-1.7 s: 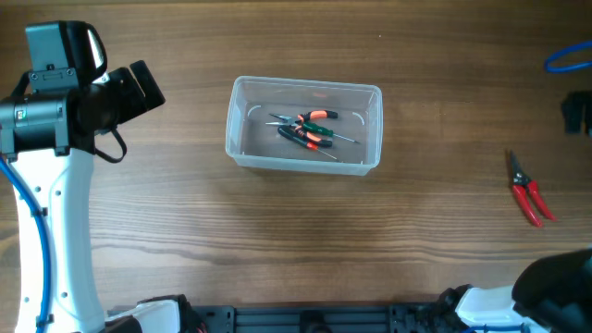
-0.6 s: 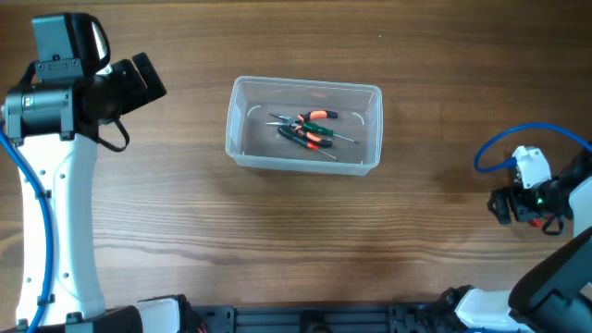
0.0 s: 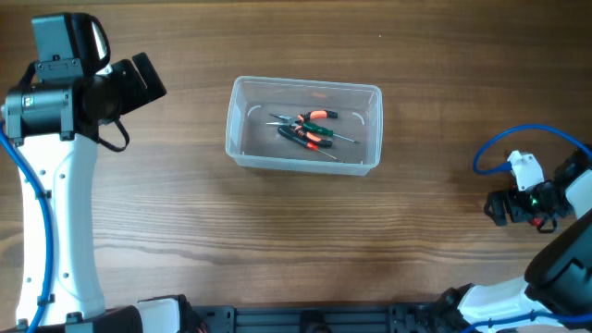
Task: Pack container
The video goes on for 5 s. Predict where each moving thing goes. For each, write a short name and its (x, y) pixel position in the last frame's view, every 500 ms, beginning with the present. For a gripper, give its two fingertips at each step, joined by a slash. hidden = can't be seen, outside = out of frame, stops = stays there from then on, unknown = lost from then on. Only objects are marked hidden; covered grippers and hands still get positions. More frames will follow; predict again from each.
red-handled snips: (526, 191) (519, 193) (517, 191) (505, 158) (422, 90) (316, 113) (316, 137) (318, 147) stops
robot's left gripper: (103, 102)/(153, 79) (103, 102)/(153, 78) (103, 103)/(153, 79) (103, 103)/(153, 79) (103, 103)/(153, 79) (104, 105)/(154, 81) (104, 106)/(154, 81) (104, 106)/(154, 82) (131, 76)/(187, 72) (165, 96)/(218, 101) (136, 163)/(194, 161)
robot's right gripper: (487, 211)/(527, 202) (505, 206)/(515, 204) (509, 205)/(512, 204) (514, 168)/(518, 167) (404, 90)/(407, 87) (318, 130)/(319, 126) (316, 155)/(316, 152) (300, 127)/(315, 96) (393, 43)/(449, 32) (500, 63)/(560, 78) (441, 174)/(498, 177)

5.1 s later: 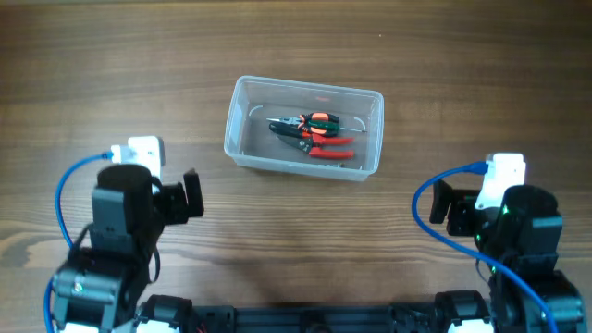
robot's left gripper: (136, 176)/(192, 172) (138, 192)/(193, 188) (138, 192)/(193, 188) (138, 192)/(193, 188) (138, 192)/(193, 188) (138, 192)/(193, 188) (138, 192)/(193, 188) (124, 216)/(180, 209) (140, 181)/(190, 175) (159, 182)/(206, 180) (161, 182)/(208, 181)
robot's right gripper: (436, 180)/(492, 182) (432, 185)/(486, 186) (444, 193)/(502, 194) (437, 170)/(497, 166) (420, 172)/(474, 165) stops

